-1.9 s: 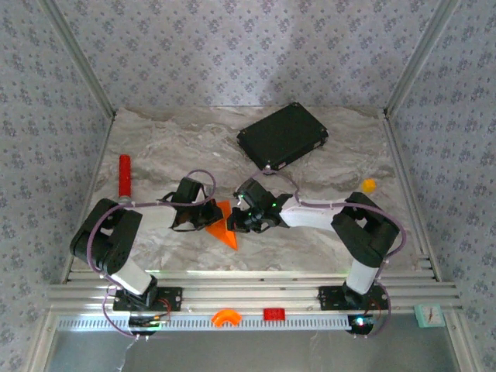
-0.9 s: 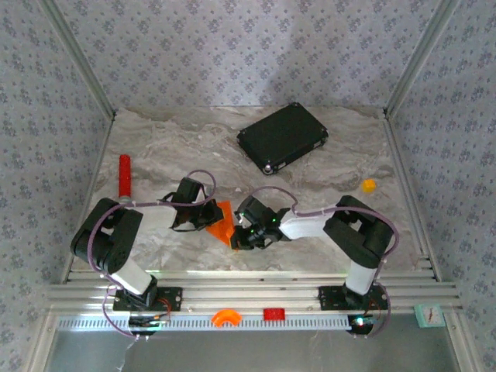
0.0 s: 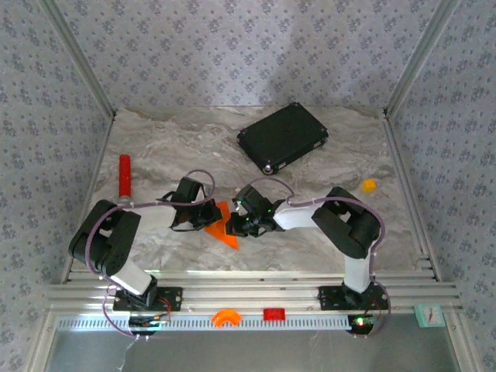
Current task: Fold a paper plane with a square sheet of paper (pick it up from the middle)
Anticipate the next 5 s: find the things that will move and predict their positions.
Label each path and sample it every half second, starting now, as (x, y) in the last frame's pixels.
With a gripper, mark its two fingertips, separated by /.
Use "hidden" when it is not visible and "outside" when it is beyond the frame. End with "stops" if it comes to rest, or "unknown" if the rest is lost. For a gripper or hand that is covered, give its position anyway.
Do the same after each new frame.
robot's left gripper: (220, 217)/(221, 217) (219, 208)/(220, 208) (224, 217)/(224, 217) (213, 206)/(214, 205) (226, 217)/(226, 217) (215, 217)/(215, 216) (207, 211)/(207, 211) (215, 207)/(215, 207) (217, 218)/(217, 218) stops
robot's right gripper: (228, 233)/(228, 233) (231, 238)/(231, 238) (232, 238)/(232, 238) (232, 238)/(232, 238) (232, 238)/(233, 238) (232, 237)/(232, 237) (232, 237)/(232, 237) (232, 237)/(232, 237) (232, 237)/(232, 237) (222, 230)/(223, 230) (235, 241)/(235, 241)

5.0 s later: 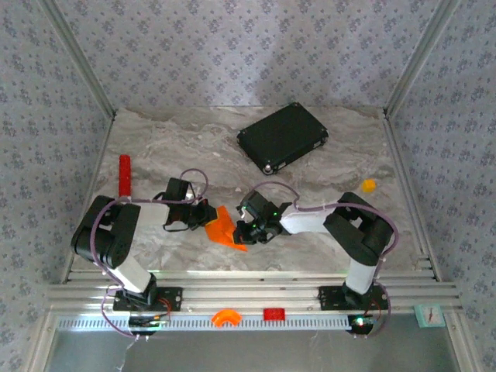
robot's right gripper: (235, 241)/(235, 241) (227, 238)/(227, 238) (234, 235)/(234, 235) (237, 229)/(238, 229) (234, 229)/(236, 229) (233, 230)/(236, 230) (239, 229)/(242, 230) stops

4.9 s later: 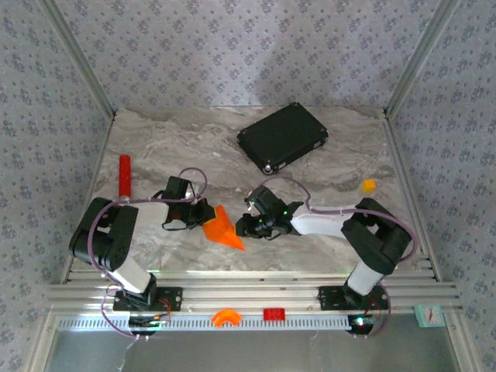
robot's right gripper: (237, 232)/(241, 233) (240, 244)/(248, 245) (241, 251)/(249, 252) (236, 241)/(243, 243) (239, 240)/(246, 242) (238, 249)/(245, 251) (238, 245)/(246, 247) (238, 249)/(244, 251) (236, 237)/(238, 237) (236, 234)/(237, 234) (232, 236)/(241, 239)

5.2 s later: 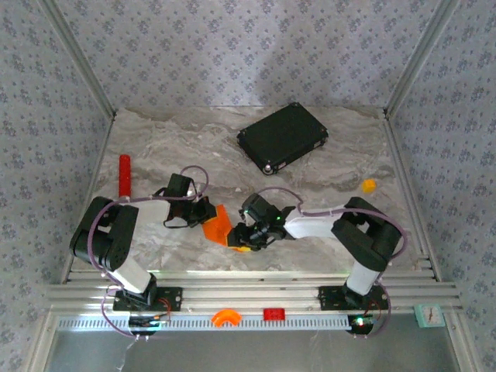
robot's right gripper: (229, 245)/(239, 247) (229, 241)/(238, 243) (227, 247)/(237, 250) (224, 237)/(230, 239) (224, 237)/(230, 239) (222, 237)/(230, 239) (222, 237)/(230, 238) (224, 235)/(232, 236) (219, 235)/(226, 236) (223, 236)/(225, 236) (217, 232)/(221, 233)

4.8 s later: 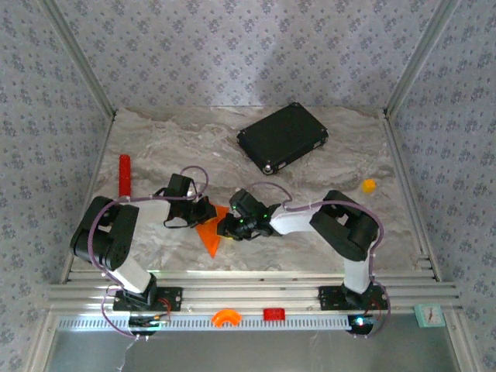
orange folded paper: (212, 227) (210, 223) (222, 222) (246, 222) (271, 212) (244, 215) (237, 215) (231, 215) (228, 219) (231, 225) (232, 226)
robot's left gripper: (217, 216)/(217, 216) (217, 217)/(217, 216) (215, 198)/(217, 197) (209, 197)/(211, 195) (201, 197)/(203, 195) (174, 200)/(177, 197) (194, 201)/(195, 200) (214, 210)/(215, 209) (220, 213)/(221, 213) (222, 217)/(222, 216) (224, 218)/(224, 218)
robot's right gripper: (219, 233)/(223, 234) (218, 232)/(219, 232) (229, 229)/(230, 229) (252, 226)/(253, 226) (273, 209)/(273, 209) (231, 227)/(237, 223) (255, 215)/(256, 215) (238, 224)/(238, 224) (230, 230)/(230, 230) (236, 213)/(244, 218) (242, 216)/(251, 221)

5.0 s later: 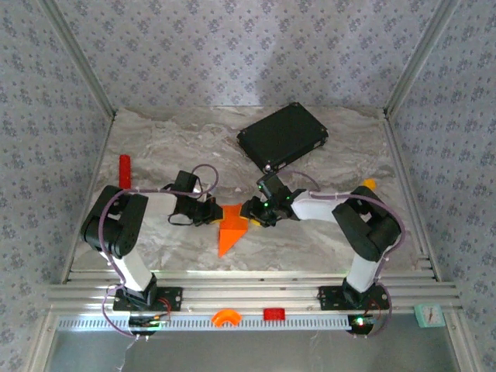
orange folded paper: (232, 226) (229, 227) (230, 227) (234, 223) (239, 218) (242, 215) (241, 215) (244, 216) stops
robot's left gripper: (224, 218)/(224, 218) (225, 219)/(225, 219) (225, 219)/(225, 219) (222, 214)/(225, 213) (229, 224)/(238, 228) (230, 232)/(238, 239) (227, 231)/(233, 237) (230, 234)/(230, 234) (232, 237)/(232, 237) (238, 235)/(239, 235) (239, 235)/(240, 235)
robot's right gripper: (242, 216)/(251, 220) (237, 215)/(243, 218) (236, 213)/(242, 217) (243, 217)/(243, 218) (250, 212)/(251, 212) (251, 210)/(251, 210) (250, 210)/(250, 210) (251, 210)/(251, 210) (271, 203)/(276, 207) (259, 215)/(260, 215) (248, 215)/(248, 215)

